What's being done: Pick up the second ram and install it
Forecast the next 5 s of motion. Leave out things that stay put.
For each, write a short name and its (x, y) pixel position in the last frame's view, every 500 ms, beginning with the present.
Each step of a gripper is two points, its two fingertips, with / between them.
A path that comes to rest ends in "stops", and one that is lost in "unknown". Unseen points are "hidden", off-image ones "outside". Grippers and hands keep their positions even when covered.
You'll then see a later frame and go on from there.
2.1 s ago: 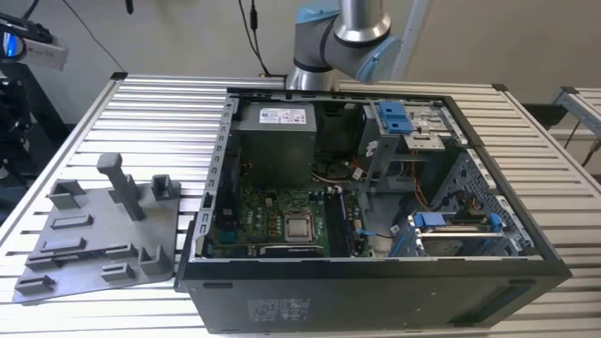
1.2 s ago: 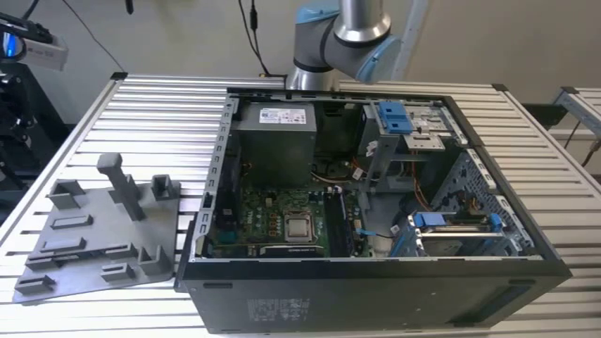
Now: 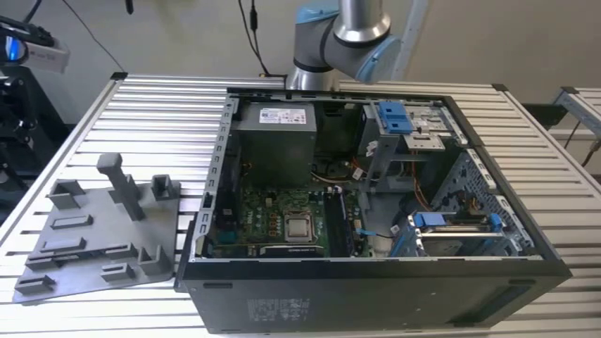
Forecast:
gripper: (33, 171)/(19, 192) (34, 176)/(22, 197) (38, 181)/(26, 201) (40, 185)/(29, 205) (44, 189)/(33, 210) (48, 194)/(37, 214) (51, 198)/(41, 218) (55, 202)/(45, 222) (58, 206)/(49, 226) (61, 210)/(53, 230) (64, 214)/(56, 234)

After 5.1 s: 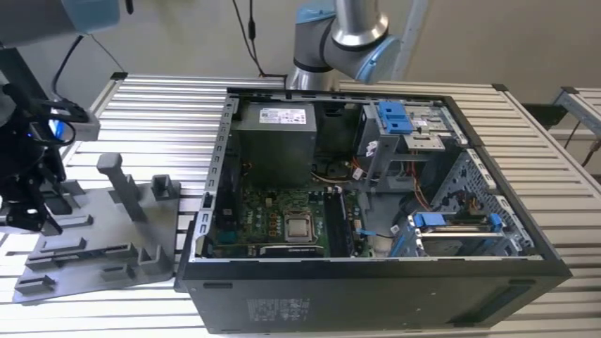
gripper: (65, 215)/(57, 235) (67, 220)/(60, 239) (70, 224)/(63, 243) (72, 228)/(66, 247) (75, 232)/(69, 251) (77, 236)/(72, 255) (80, 239)/(75, 258) (82, 242)/(77, 260) stops

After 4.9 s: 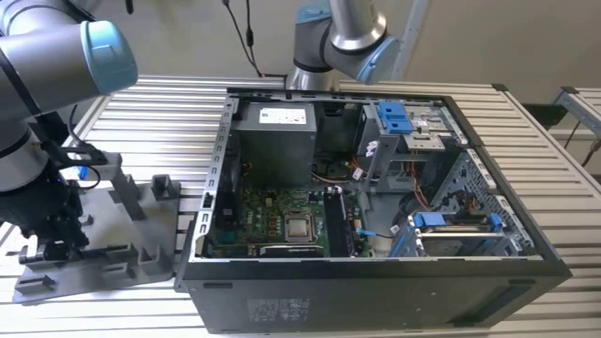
RAM stick: (80, 255) (80, 255) (80, 255) (80, 255) (80, 255) (80, 254) (80, 253) (79, 252) (77, 248) (74, 244) (71, 240)
gripper: (84, 244)/(79, 262) (83, 247)/(80, 260) (84, 247)/(81, 261) (84, 249)/(81, 260) (83, 253)/(82, 256) (83, 253)/(83, 256) (83, 253)/(83, 256) (83, 254)/(83, 256) (81, 251)/(81, 254) (75, 245)/(74, 247) (71, 240)/(70, 242)

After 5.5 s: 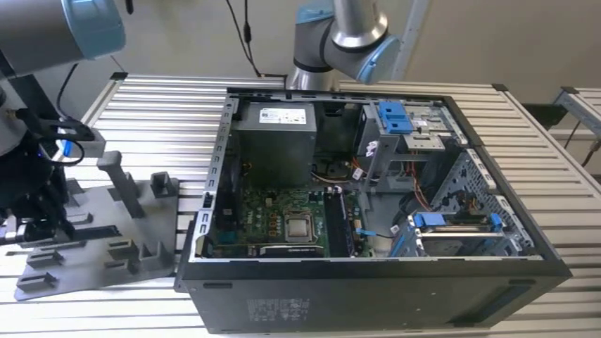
RAM stick: (69, 237) (63, 230) (55, 221) (48, 211) (40, 200) (30, 188) (21, 176) (17, 169) (14, 163) (12, 158) (9, 152)
gripper: (68, 237)/(68, 240) (62, 231)/(61, 233) (54, 222)/(53, 224) (44, 212)/(43, 215) (35, 202)/(33, 205) (23, 190)/(22, 193) (11, 178)/(10, 181) outside outside outside (4, 155)/(2, 158)

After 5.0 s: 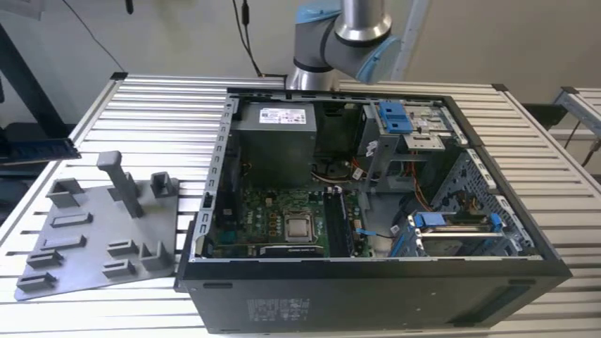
RAM stick: (9, 152) (13, 153) (17, 153) (22, 153) (26, 154) (34, 154) (45, 154) (56, 155) (70, 155) (89, 155) (107, 155)
gripper: (4, 155)/(2, 158) (5, 156)/(3, 158) (5, 156)/(3, 158) (14, 156)/(11, 158) (21, 156)/(19, 158) (31, 155)/(29, 158) (42, 155)/(40, 158) (54, 155)/(53, 158) (68, 155)/(67, 158) (88, 155)/(86, 158) (108, 155)/(107, 157)

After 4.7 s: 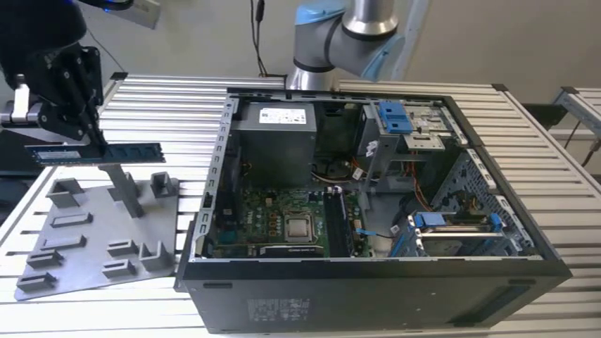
RAM stick: (96, 155) (114, 154) (130, 154) (143, 154) (155, 154) (166, 154) (179, 154) (195, 154) (214, 155) (234, 155) (254, 155)
gripper: (96, 155)/(95, 157) (116, 155)/(115, 157) (130, 154)/(129, 157) (142, 154)/(141, 157) (154, 154)/(153, 157) (165, 154)/(164, 157) (178, 154)/(178, 157) (195, 154)/(195, 156) (213, 154)/(213, 156) (233, 153)/(233, 156) (253, 153)/(253, 156)

